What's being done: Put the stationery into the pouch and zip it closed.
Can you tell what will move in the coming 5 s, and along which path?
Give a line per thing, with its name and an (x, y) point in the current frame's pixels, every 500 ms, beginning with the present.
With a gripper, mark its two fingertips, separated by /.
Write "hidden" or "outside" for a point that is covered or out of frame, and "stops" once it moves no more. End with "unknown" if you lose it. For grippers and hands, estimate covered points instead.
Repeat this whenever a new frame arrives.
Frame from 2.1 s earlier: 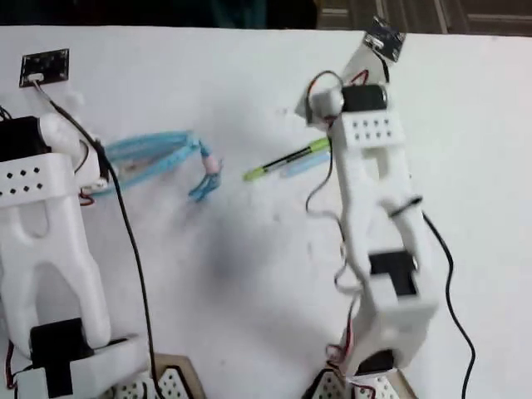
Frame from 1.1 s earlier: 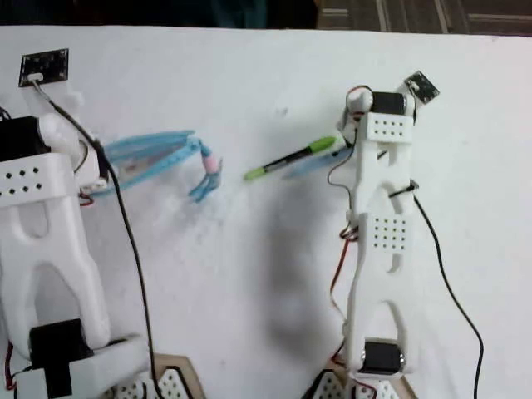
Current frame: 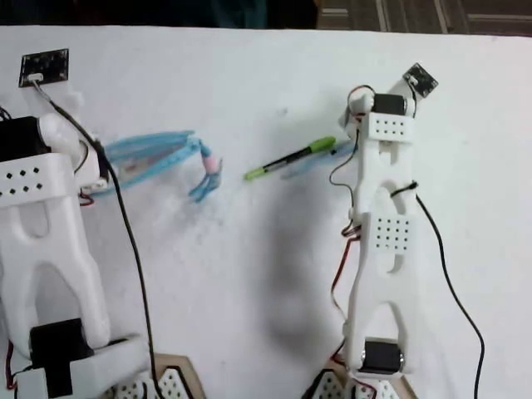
light blue pen: (323, 160) (326, 169) (345, 144) (346, 149) (346, 149) (346, 149) (347, 156) (348, 164) (334, 164) (262, 130) (200, 101)
right gripper: (352, 145)/(364, 153) (353, 140)/(362, 145) (383, 121)/(395, 126) (366, 151)/(388, 160) (345, 153)/(379, 167) (348, 145)/(380, 159) (349, 148)/(374, 158) (349, 154)/(366, 160) (334, 153)/(345, 155) (257, 128)/(272, 126) (191, 105)/(208, 100)

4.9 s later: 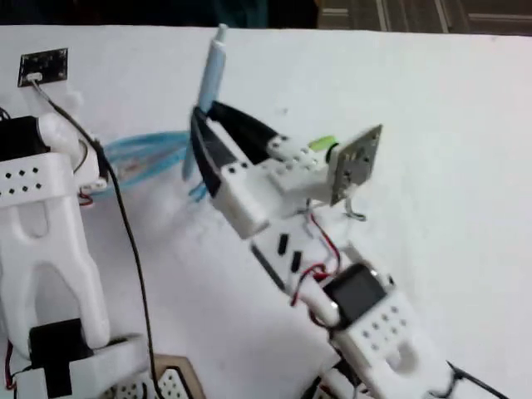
light blue pen: (205, 103) (183, 93) (159, 97) (144, 127) (143, 164) stops
green and black pen: (289, 159) (289, 159) (289, 159) (289, 159) (289, 159) (289, 159) (289, 159) (289, 159) (291, 160) (298, 165) (302, 172)
right gripper: (195, 108)/(213, 103) (173, 95)/(189, 89) (150, 99)/(164, 94) (140, 119)/(164, 109) (155, 119)/(200, 100) (302, 110)/(343, 123) (308, 141)/(339, 153) (311, 146)/(338, 155) (312, 144)/(328, 152) (311, 140)/(321, 145) (309, 133)/(320, 137)

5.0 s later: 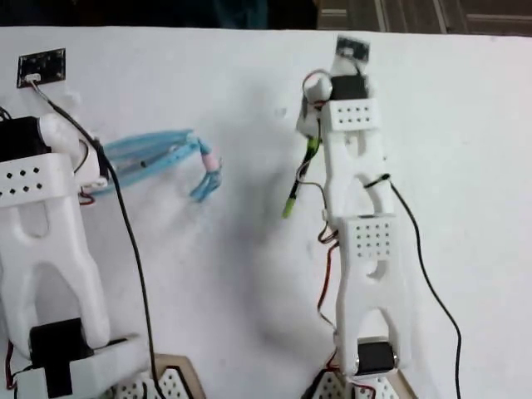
green and black pen: (302, 172) (293, 179) (283, 180) (240, 127) (184, 103) (152, 121) (136, 156) (128, 170) stops
right gripper: (309, 133)/(320, 137) (302, 125)/(314, 129) (287, 131)/(302, 133) (247, 93)/(266, 87) (183, 69)/(200, 63) (164, 76)/(194, 63) (177, 96)/(230, 68) (232, 150)/(288, 127) (212, 194)/(267, 170) (214, 180)/(261, 157) (200, 167)/(246, 145)

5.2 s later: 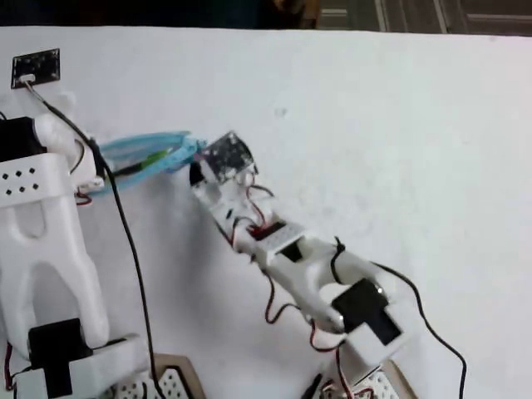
green and black pen: (128, 170) (128, 168) (126, 165) (125, 162) (130, 160) hidden (163, 172) (167, 170) (175, 164) (178, 162) (179, 164)
clear pouch with blue zipper: (136, 165) (136, 162) (134, 158) (134, 154) (146, 149) (178, 142) (180, 160) (176, 171) (179, 165) stops
left gripper: (85, 174)/(91, 177) (85, 174)/(91, 177) (85, 174)/(91, 177) (86, 173)/(92, 177) (90, 167)/(101, 169) (90, 144)/(131, 139) (88, 134)/(140, 126) (89, 128)/(138, 117) (92, 120)/(142, 107) (93, 117)/(144, 103) (100, 119)/(152, 107)
right gripper: (194, 162)/(239, 140) (188, 154)/(230, 127) (191, 136)/(220, 117) (211, 107)/(223, 101) (259, 68)/(273, 62) (250, 19)/(283, 18) (222, 2)/(259, 0) (202, 27)/(222, 23) (232, 123)/(262, 109) (243, 223)/(289, 197) (236, 232)/(284, 207)

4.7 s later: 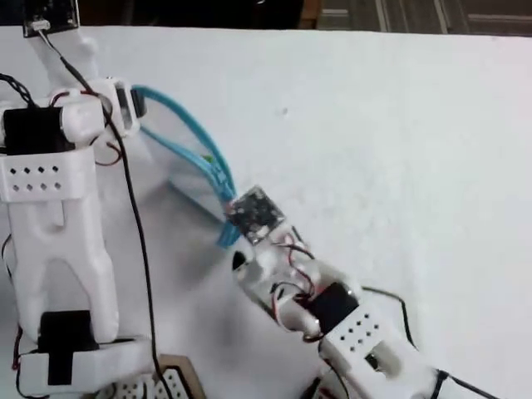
green and black pen: (178, 162) (180, 165) (174, 159) (169, 155) (169, 154) (177, 152) (188, 150) hidden hidden hidden hidden
clear pouch with blue zipper: (179, 161) (183, 165) (177, 158) (172, 152) (175, 152) (183, 150) (204, 155) (208, 153) (191, 156) (175, 171) (160, 159)
left gripper: (93, 116)/(145, 102) (105, 121)/(156, 111) (108, 121)/(159, 112) (111, 121)/(161, 114) (111, 121)/(161, 114) (119, 120)/(170, 115) (133, 106)/(188, 105) (110, 67)/(170, 66) (74, 118)/(138, 120) (145, 191)/(199, 201) (130, 181)/(181, 177)
right gripper: (236, 254)/(283, 224) (236, 217)/(285, 195) (227, 210)/(275, 189) (220, 203)/(246, 188) (260, 174)/(273, 168) (299, 134)/(309, 132) (313, 51)/(323, 49) (264, 0)/(276, 0) (167, 0)/(181, 0) (108, 0)/(122, 0) (106, 0)/(121, 0)

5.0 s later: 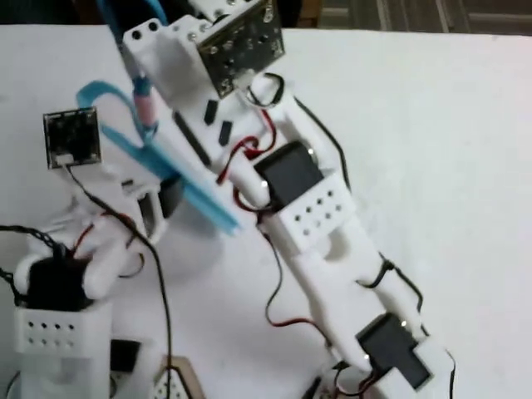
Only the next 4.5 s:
green and black pen: hidden hidden hidden hidden hidden (136, 216) (136, 199) (138, 196) (119, 141) hidden
clear pouch with blue zipper: (160, 159) (163, 161) (168, 161) (167, 163) (160, 170) (140, 211) (138, 206) (138, 206) (119, 155) (121, 126)
left gripper: (130, 181)/(181, 177) (96, 185)/(150, 174) (119, 178)/(173, 167) (145, 168)/(184, 160) (142, 170)/(154, 169) (130, 182)/(140, 182) (127, 177)/(137, 177) (127, 177)/(137, 177) (75, 127)/(106, 125) (119, 88)/(131, 90)
right gripper: (106, 0)/(121, 0) (108, 0)/(122, 0) (108, 0)/(122, 0) (116, 0)/(130, 0) (148, 0)/(160, 0) (227, 0)/(238, 0) (266, 0)/(276, 0) (281, 0)/(291, 0) (242, 60)/(269, 48) (214, 42)/(278, 8)

